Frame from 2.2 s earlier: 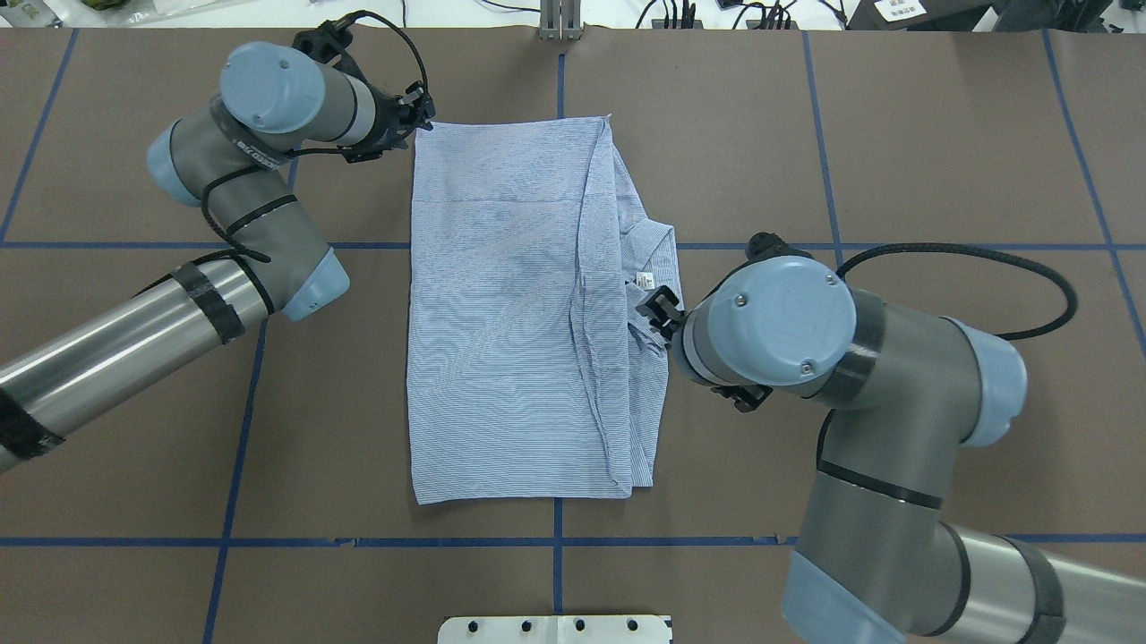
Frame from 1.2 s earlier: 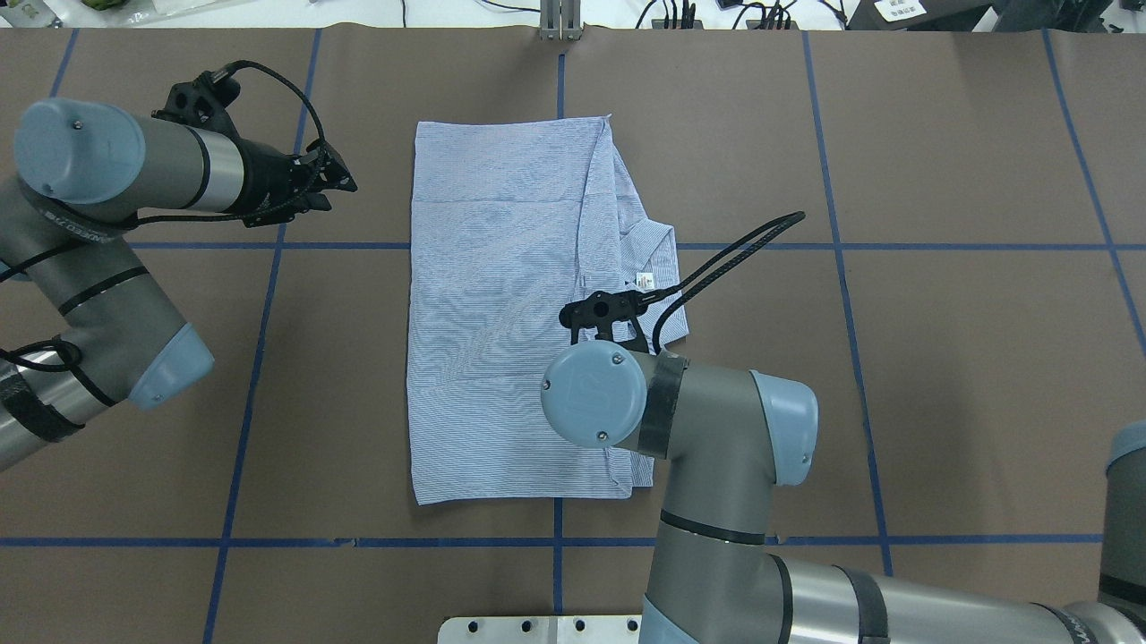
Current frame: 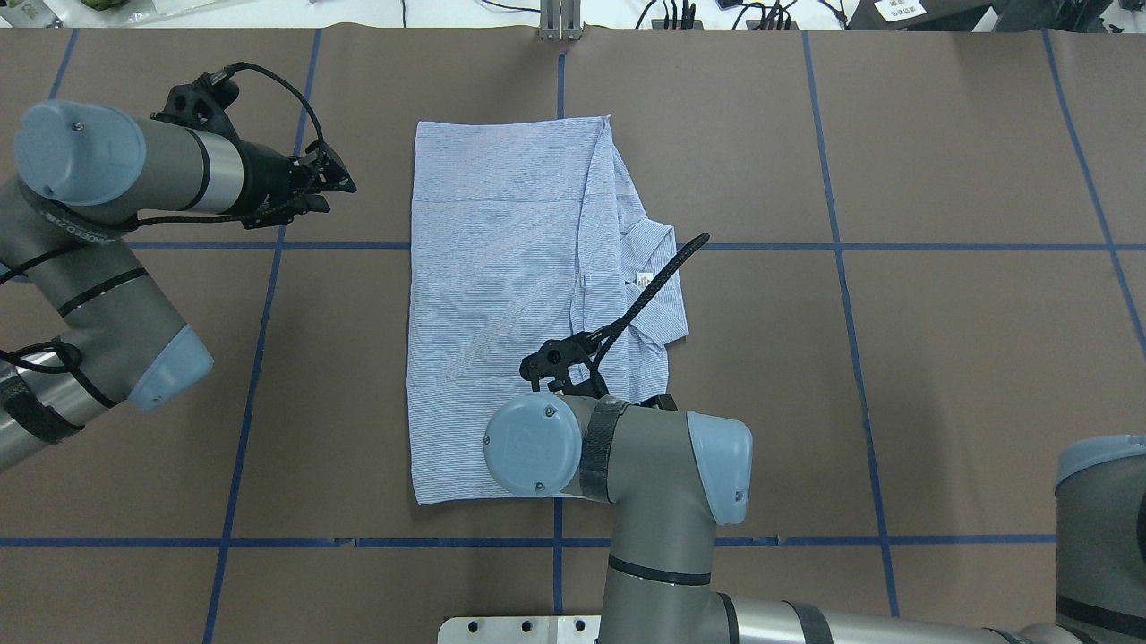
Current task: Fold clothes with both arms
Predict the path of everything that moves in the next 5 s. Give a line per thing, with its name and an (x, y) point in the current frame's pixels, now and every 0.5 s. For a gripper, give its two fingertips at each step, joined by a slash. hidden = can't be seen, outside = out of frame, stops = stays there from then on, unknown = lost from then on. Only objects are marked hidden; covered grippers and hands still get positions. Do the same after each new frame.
robot's left gripper: (328, 204)/(352, 186) (328, 204)/(353, 186) (329, 204)/(353, 185) (330, 203)/(355, 184) (331, 200)/(356, 182) (323, 207)/(348, 188) (306, 219)/(330, 200) stops
robot's right gripper: (595, 443)/(657, 416) (604, 445)/(665, 418) (610, 443)/(671, 417) (655, 440)/(718, 413) (686, 433)/(751, 405) (629, 393)/(695, 368) (582, 362)/(643, 339) (596, 349)/(656, 325) (636, 333)/(694, 307) (679, 318)/(739, 291) (645, 344)/(713, 338)

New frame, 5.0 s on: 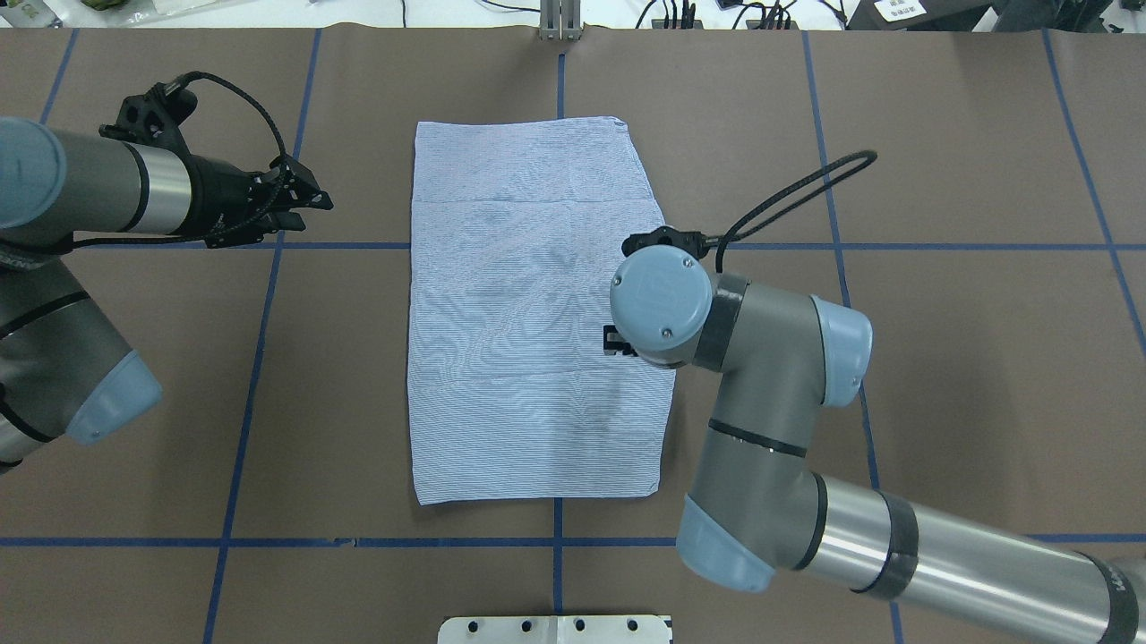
robot's left gripper: (304, 222)/(329, 202) (304, 221)/(330, 202) (304, 220)/(329, 200) (304, 219)/(329, 199) (304, 218)/(329, 198) (304, 217)/(329, 197) (305, 216)/(330, 196) (307, 214)/(333, 194) (327, 242)/(349, 216) (374, 367)/(395, 340) (395, 458)/(418, 431)
robot's right gripper: (639, 349)/(708, 347) (606, 394)/(663, 435) (620, 398)/(658, 458) (625, 421)/(657, 483) (630, 437)/(661, 495) (630, 443)/(659, 498) (640, 464)/(648, 479) (636, 466)/(637, 468) (638, 463)/(639, 465) (644, 467)/(645, 470) (645, 469)/(646, 471)

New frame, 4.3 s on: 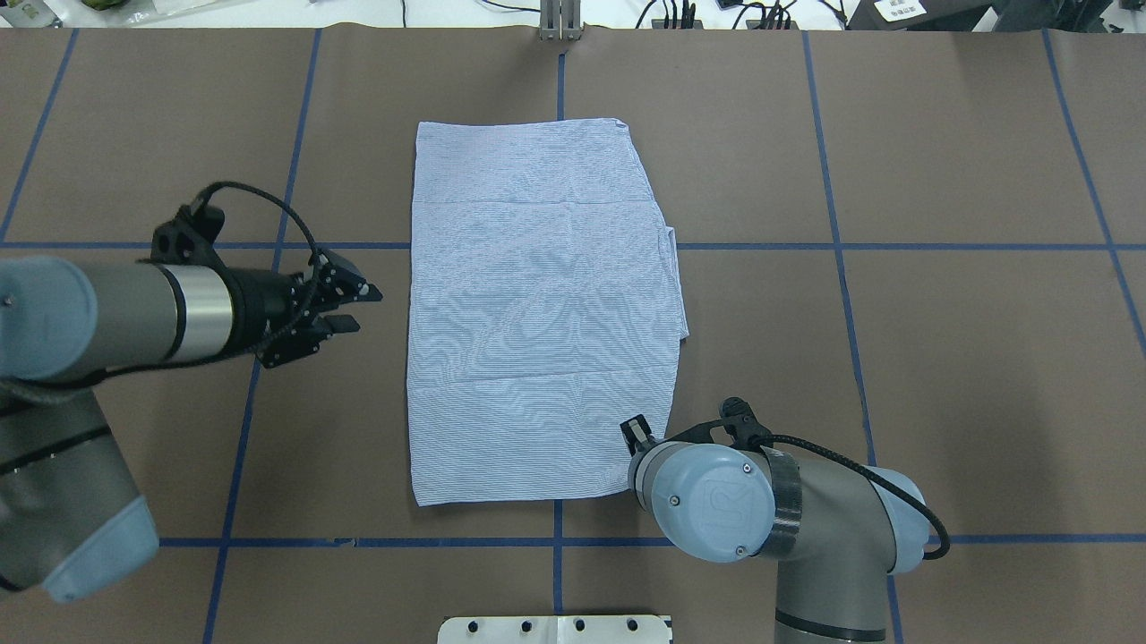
blue striped shirt: (537, 315) (537, 316) (537, 317) (537, 317) (537, 317) (548, 340) (560, 364) (559, 310) (557, 291) (559, 277) (560, 256)
robot's left gripper: (358, 320)/(379, 293) (390, 435)/(412, 408) (403, 478)/(426, 452) (411, 505)/(435, 479) (429, 502)/(430, 501) (433, 499)/(433, 499) (433, 498)/(433, 498) (418, 379)/(419, 379) (428, 275)/(428, 274) (435, 194)/(435, 194) (438, 157)/(441, 154)
robot's right gripper: (644, 466)/(645, 469) (645, 468)/(646, 471) (645, 469)/(646, 471) (644, 470)/(645, 472) (644, 470)/(645, 472) (648, 476)/(649, 479) (679, 495)/(680, 497) (686, 380)/(688, 383) (660, 256)/(661, 258) (648, 189)/(649, 191) (636, 157)/(638, 159)

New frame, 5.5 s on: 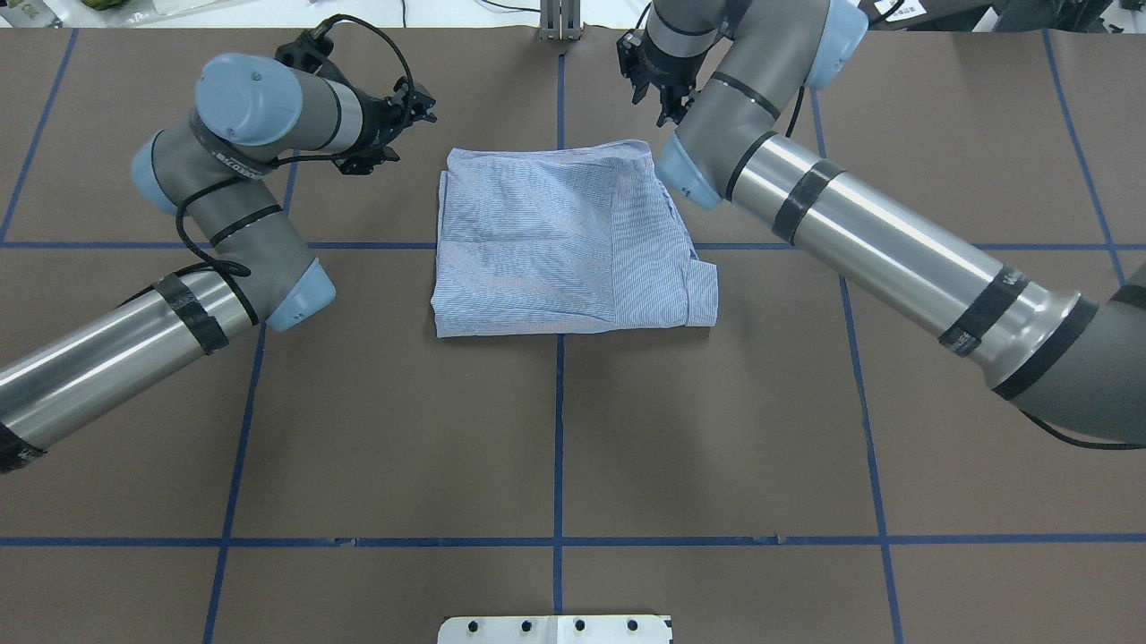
robot's left gripper: (397, 153)/(430, 120) (335, 159)/(383, 126) (163, 161)/(219, 163) outside/(14, 178) outside outside outside outside outside outside outside
robot's right gripper: (642, 103)/(663, 122) (730, 64)/(786, 95) (930, 100)/(999, 109) (1122, 163)/outside outside outside outside outside outside outside outside

